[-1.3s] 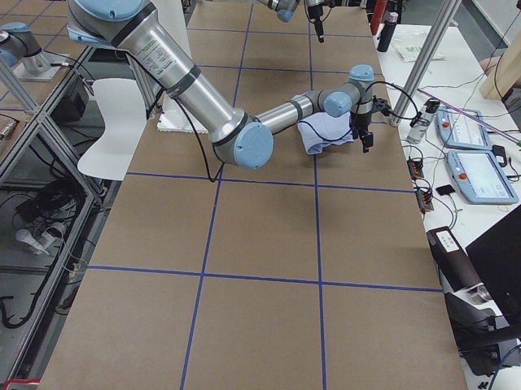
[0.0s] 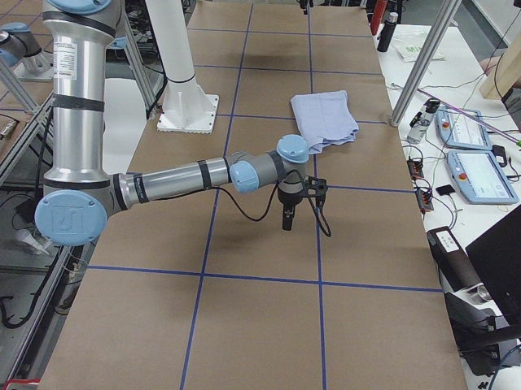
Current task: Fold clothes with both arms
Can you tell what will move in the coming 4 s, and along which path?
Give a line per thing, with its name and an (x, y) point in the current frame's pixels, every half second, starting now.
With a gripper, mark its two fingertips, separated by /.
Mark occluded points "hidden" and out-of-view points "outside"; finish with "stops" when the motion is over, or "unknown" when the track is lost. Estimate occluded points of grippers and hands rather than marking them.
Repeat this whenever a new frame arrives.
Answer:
robot's left gripper: (312, 8)/(306, 15) (309, 4)/(304, 10) outside/(301, 4) outside/(298, 2) stops
robot's right gripper: (291, 207)/(287, 229) (282, 213)/(278, 236) (280, 212)/(277, 236) (275, 222)/(274, 246) (273, 219)/(274, 243) (275, 215)/(276, 240) (277, 208)/(279, 232) (275, 202)/(277, 227) (275, 199)/(277, 224)

